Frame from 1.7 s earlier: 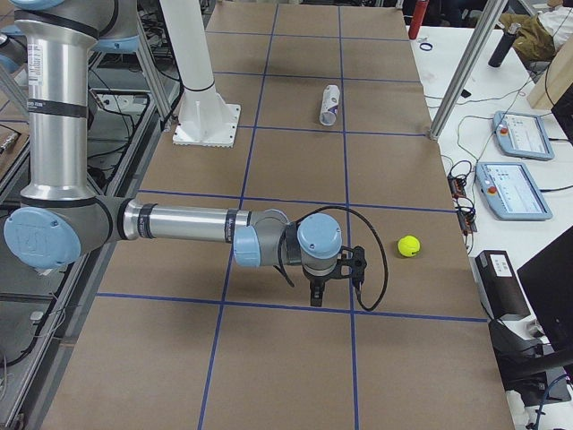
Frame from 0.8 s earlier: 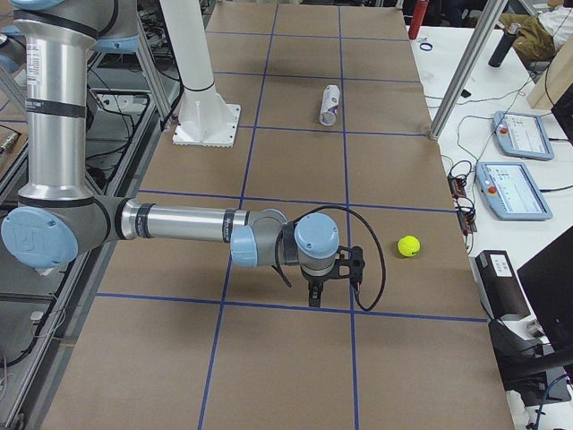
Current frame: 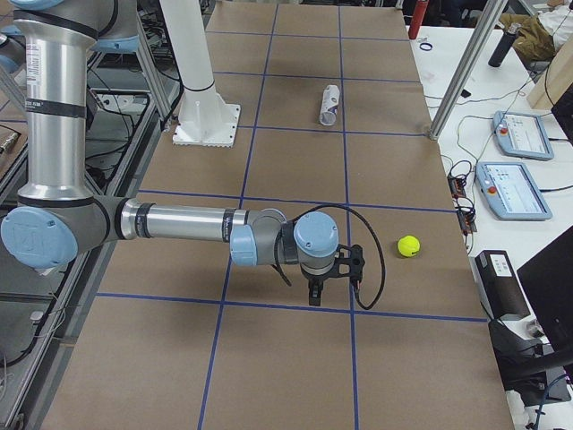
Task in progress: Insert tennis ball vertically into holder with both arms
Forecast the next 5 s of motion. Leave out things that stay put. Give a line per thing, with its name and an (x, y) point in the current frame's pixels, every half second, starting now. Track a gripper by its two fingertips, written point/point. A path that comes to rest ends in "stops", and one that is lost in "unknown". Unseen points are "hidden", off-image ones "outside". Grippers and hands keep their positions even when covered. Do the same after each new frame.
robot's left gripper: (343, 6)/(334, 11) (350, 37)/(337, 42) (344, 72)/(326, 77) (342, 88)/(322, 90) (338, 105)/(318, 105) (336, 111)/(316, 111) (337, 118)/(317, 118) stops

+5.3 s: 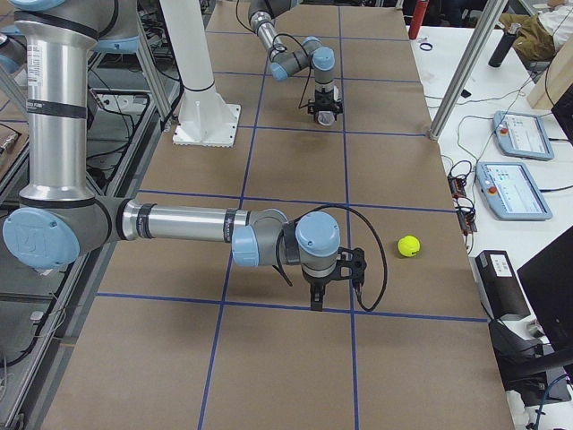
white tennis ball can: (329, 105) (328, 104) (328, 103) (331, 101) (339, 96) (343, 88) (341, 85) (336, 93) (332, 98) (330, 101) (328, 103)
robot's left gripper: (333, 121)/(314, 121) (332, 121)/(314, 122) (331, 121)/(315, 122) (336, 115)/(318, 118) (348, 99)/(331, 105) (357, 70)/(340, 75) (352, 62)/(337, 66) (347, 73)/(332, 77) (342, 80)/(327, 84) stops
robot's right gripper: (320, 270)/(318, 302) (320, 270)/(318, 302) (319, 271)/(317, 303) (318, 270)/(316, 302) (321, 267)/(319, 299) (325, 262)/(324, 294) (327, 260)/(326, 292) stops

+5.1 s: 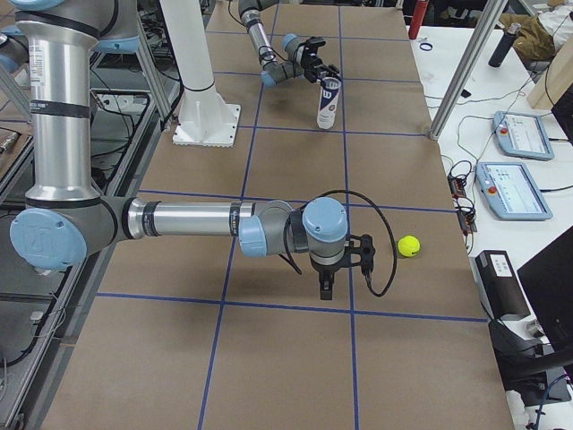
robot's left gripper: (338, 83)/(325, 87) (338, 83)/(325, 87) (339, 82)/(323, 86) (339, 77)/(322, 81) (340, 62)/(324, 67) (338, 59)/(322, 65) (332, 75)/(318, 80) (321, 89)/(306, 93) (318, 97)/(303, 101) (320, 100)/(305, 105) (320, 101)/(305, 106)
robot's right gripper: (328, 260)/(327, 292) (328, 261)/(327, 293) (329, 260)/(328, 293) (329, 261)/(328, 293) (329, 261)/(328, 293) (328, 261)/(328, 293) (328, 262)/(326, 294) (330, 267)/(329, 299) (335, 257)/(332, 288) (336, 218)/(330, 244) (327, 193)/(323, 216)

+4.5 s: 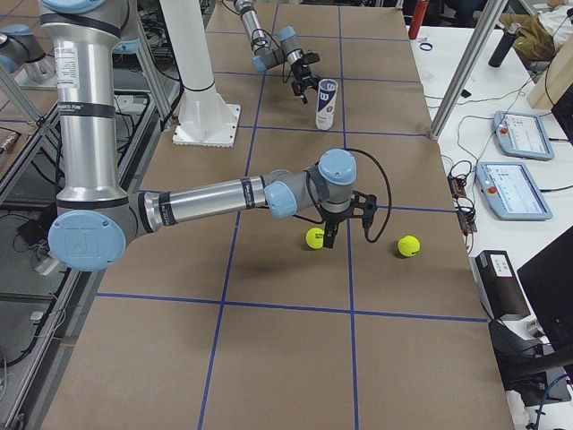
yellow tennis ball: (316, 238) (316, 238) (316, 238) (316, 238) (316, 238) (316, 238) (316, 238) (316, 238) (322, 222) (334, 197) (345, 176)
robot's right gripper: (336, 217)/(330, 244) (327, 193)/(323, 216) (320, 199)/(318, 221) (319, 217)/(321, 239) (321, 225)/(324, 247) (318, 229)/(321, 250) (315, 229)/(318, 250) (315, 229)/(318, 247) (321, 215)/(323, 231) (335, 189)/(339, 205) (344, 168)/(347, 184)

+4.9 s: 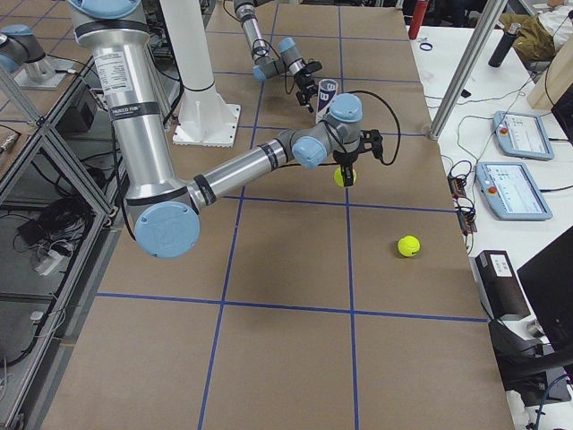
yellow tennis ball: (345, 176) (345, 171) (346, 167) (346, 167) (346, 166) (346, 160) (346, 148) (344, 123) (339, 96) (336, 81) (334, 74)
robot's left gripper: (325, 107)/(312, 113) (327, 106)/(313, 113) (325, 109)/(312, 117) (327, 111)/(314, 119) (328, 110)/(315, 118) (328, 111)/(316, 119) (331, 113)/(319, 122) stops
robot's right gripper: (344, 170)/(347, 186) (345, 161)/(348, 177) (345, 159)/(348, 175) (345, 159)/(348, 175) (345, 158)/(348, 174) (346, 152)/(349, 168) (345, 145)/(348, 161) (344, 115)/(346, 131) (339, 87)/(340, 103) (334, 66)/(334, 81) (335, 61)/(335, 76)

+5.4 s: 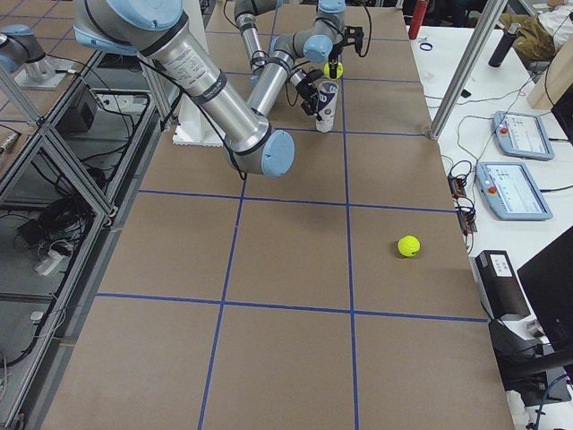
yellow tennis ball: (333, 70) (331, 76) (331, 81) (330, 84) (329, 86) (329, 86) (329, 86) (329, 86) hidden hidden hidden
robot's right gripper: (333, 65)/(333, 78) (333, 70)/(332, 84) (329, 74)/(329, 87) (329, 70)/(329, 88) (330, 68)/(328, 87) (330, 67)/(329, 86) (333, 72)/(332, 82) (334, 77)/(334, 77) (333, 79)/(333, 79) stops

